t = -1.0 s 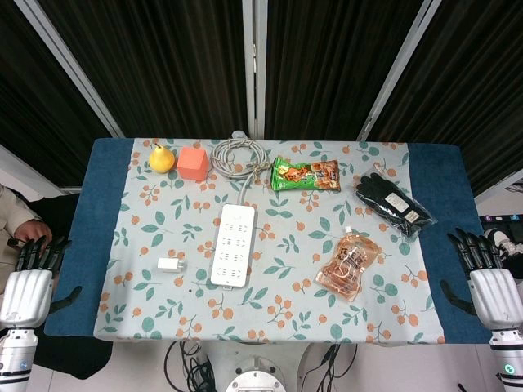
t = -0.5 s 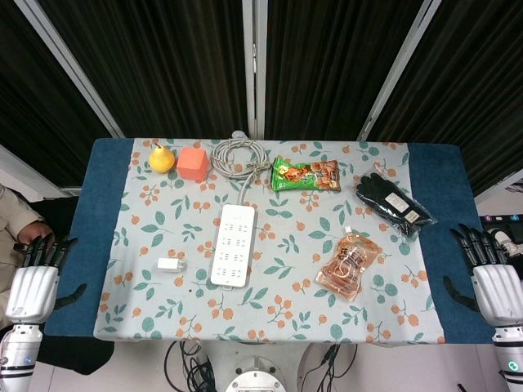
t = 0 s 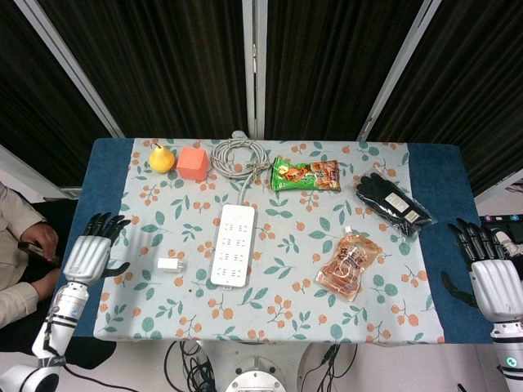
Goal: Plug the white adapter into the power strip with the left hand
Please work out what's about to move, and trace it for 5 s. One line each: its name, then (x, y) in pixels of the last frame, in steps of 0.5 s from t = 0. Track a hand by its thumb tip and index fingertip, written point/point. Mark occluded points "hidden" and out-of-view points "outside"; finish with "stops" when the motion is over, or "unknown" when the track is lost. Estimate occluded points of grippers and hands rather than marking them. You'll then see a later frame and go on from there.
white adapter: (170, 265) (170, 265) (185, 266) (193, 268) (194, 268) (194, 267) (194, 266) (195, 254) (217, 229) (226, 236) (225, 234)
left robot hand: (129, 264)/(130, 220) (152, 262)/(157, 221) (170, 263)/(179, 223) (177, 267)/(188, 228) (180, 279)/(189, 245) (188, 277)/(196, 253) (193, 274)/(199, 256) (195, 261)/(200, 246) (222, 238)/(230, 223) (226, 244)/(234, 230) (225, 243)/(233, 229)
right robot hand: (442, 272)/(449, 225) (445, 273)/(451, 225) (448, 275)/(455, 227) (450, 274)/(458, 227) (448, 274)/(456, 226) (448, 274)/(455, 227) (448, 274)/(454, 227) (449, 274)/(457, 227) stops
human hand on the left: (38, 246)/(47, 257) (38, 245)/(49, 256) (41, 245)/(53, 258) (43, 245)/(54, 259) (43, 245)/(54, 258) (46, 244)/(57, 257) (46, 246)/(60, 255) (43, 251)/(55, 259) (47, 254)/(61, 259) outside outside

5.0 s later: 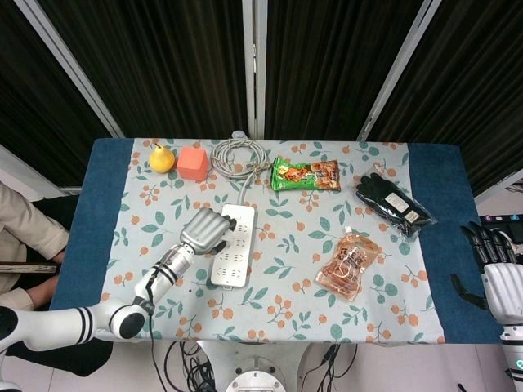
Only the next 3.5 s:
left robot hand: (225, 243)/(233, 229) (226, 244)/(234, 230) (223, 243)/(231, 229) (226, 244)/(234, 229) (225, 244)/(233, 229) (224, 246)/(233, 231) (223, 247)/(234, 226) (221, 248)/(237, 218)

